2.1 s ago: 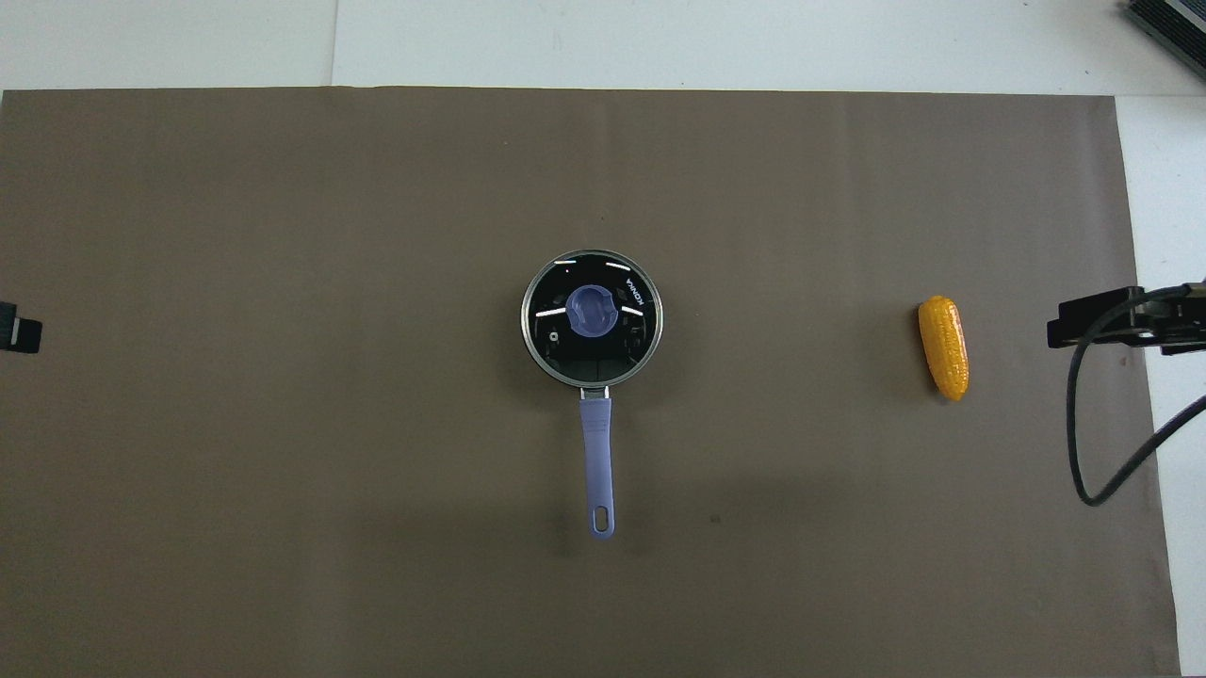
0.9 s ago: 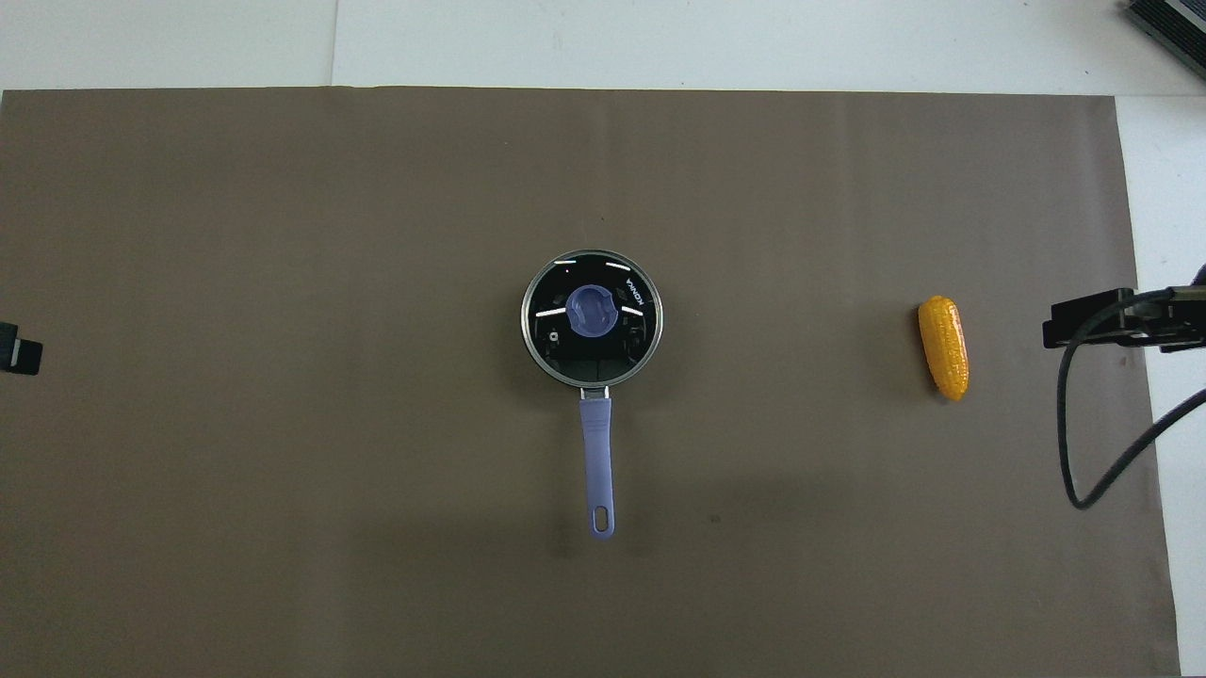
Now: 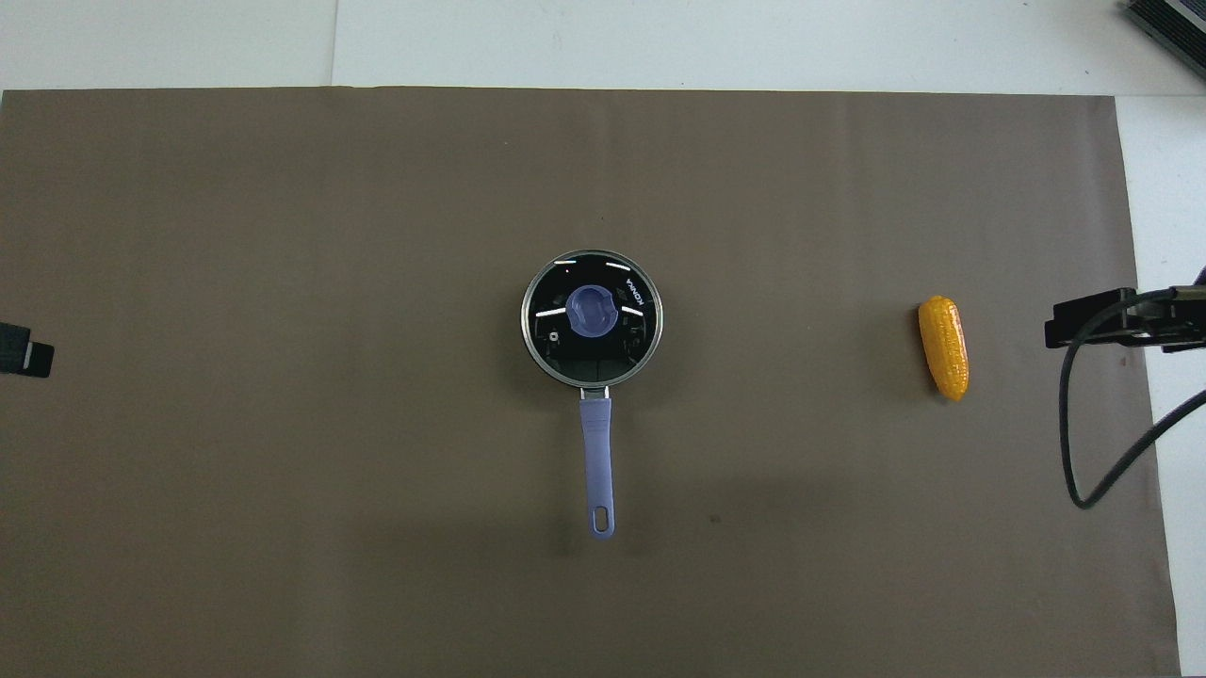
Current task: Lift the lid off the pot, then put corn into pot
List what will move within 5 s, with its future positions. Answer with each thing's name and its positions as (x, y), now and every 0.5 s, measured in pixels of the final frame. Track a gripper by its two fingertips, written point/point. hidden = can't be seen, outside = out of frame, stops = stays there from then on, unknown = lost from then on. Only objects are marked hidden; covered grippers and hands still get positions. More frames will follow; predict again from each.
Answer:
yellow corn cob: (942, 347) (942, 347) (942, 347) (942, 347) (942, 347) (942, 347) (942, 347) (942, 347) (941, 349) (951, 340) (972, 318)
robot's left gripper: (34, 360)/outside (40, 353)/outside (62, 353)/outside (77, 354)/outside (86, 352)/outside (166, 322)/(39, 301) (404, 271)/(300, 259) (571, 286)/(480, 280) (628, 303)/(551, 297) (624, 310)/(550, 305) (613, 310)/(563, 308)
robot's right gripper: (1162, 338)/(1055, 334) (1162, 338)/(1054, 334) (1159, 341)/(1056, 333) (1163, 341)/(1060, 333) (1163, 341)/(1060, 333) (1133, 313)/(1037, 304) (1011, 285)/(938, 279) (963, 306)/(900, 304) (942, 317)/(903, 317) (950, 294)/(921, 294) (994, 264)/(960, 259)

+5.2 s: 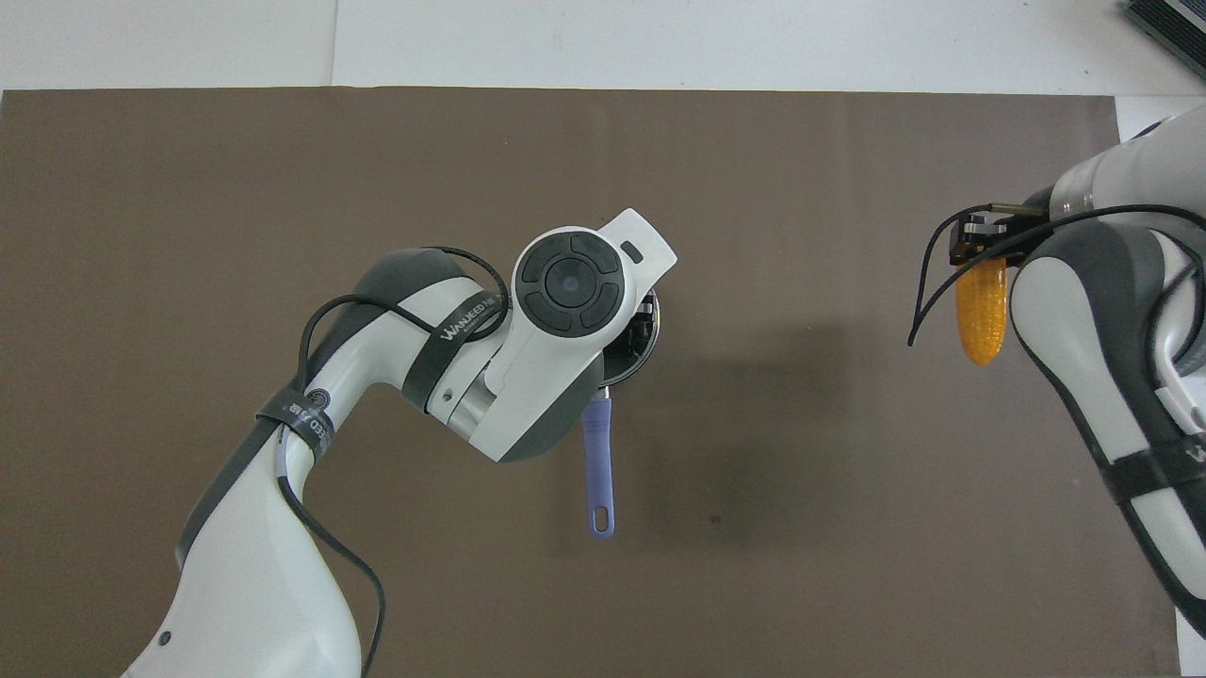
glass lid with blue knob: (590, 316) (580, 310) (458, 276) (315, 249) (238, 251) (227, 256) (233, 261) (239, 262) stops
yellow corn cob: (982, 307) (972, 305) (969, 305) (887, 311) (716, 304) (628, 316) (590, 332) (586, 332) (586, 325) stops
robot's left gripper: (613, 310)/(563, 308) (607, 305)/(554, 303) (487, 267)/(431, 264) (317, 238)/(264, 229) (236, 245)/(188, 233) (229, 252)/(185, 239) (237, 256)/(193, 244) (243, 256)/(201, 244) (246, 254)/(191, 238) (249, 231)/(182, 219) (184, 216)/(93, 202)
robot's right gripper: (986, 261)/(952, 257) (976, 258)/(941, 253) (976, 258)/(942, 253) (905, 266)/(871, 257) (747, 267)/(716, 250) (634, 275)/(606, 259) (612, 285)/(581, 280) (601, 287)/(561, 283) (625, 280)/(556, 272) (709, 222)/(637, 205) (859, 237)/(777, 225)

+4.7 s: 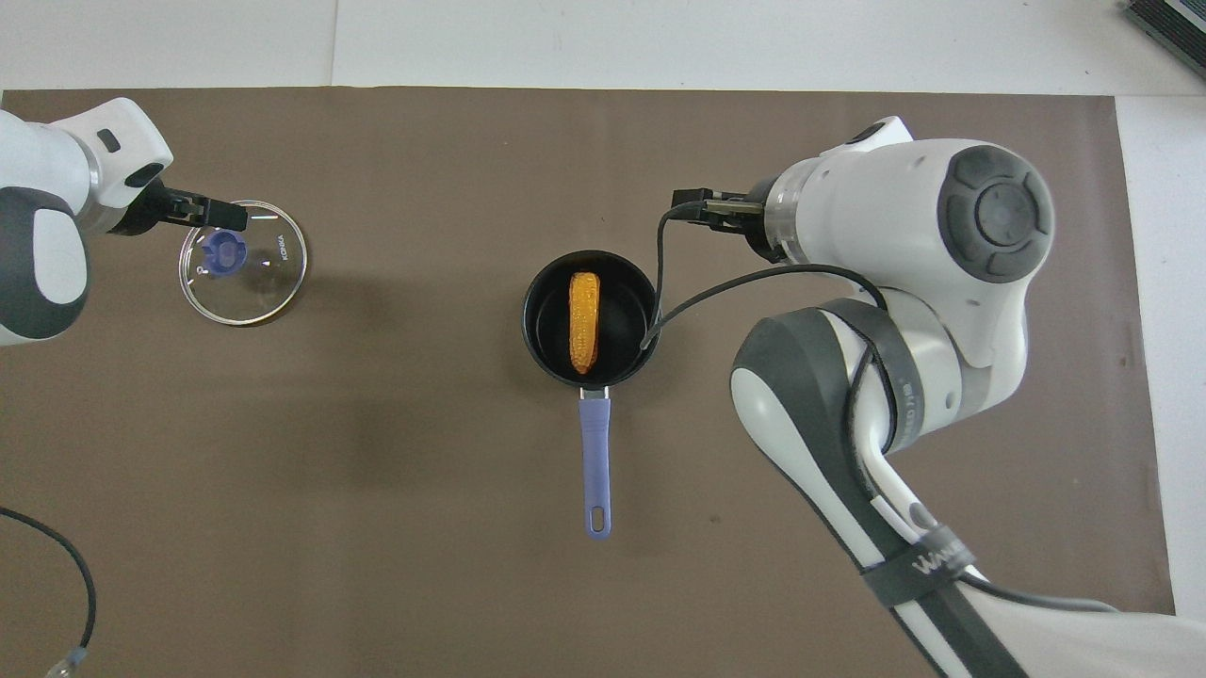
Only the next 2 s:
robot's left gripper: (236, 218)/(163, 205) (145, 240)/(38, 226) (57, 340)/outside (26, 348)/outside (9, 358)/outside
robot's right gripper: (763, 225)/(687, 210) (944, 249)/(856, 235) (1120, 278)/(1019, 263) outside/(1107, 299) outside/(1100, 312)

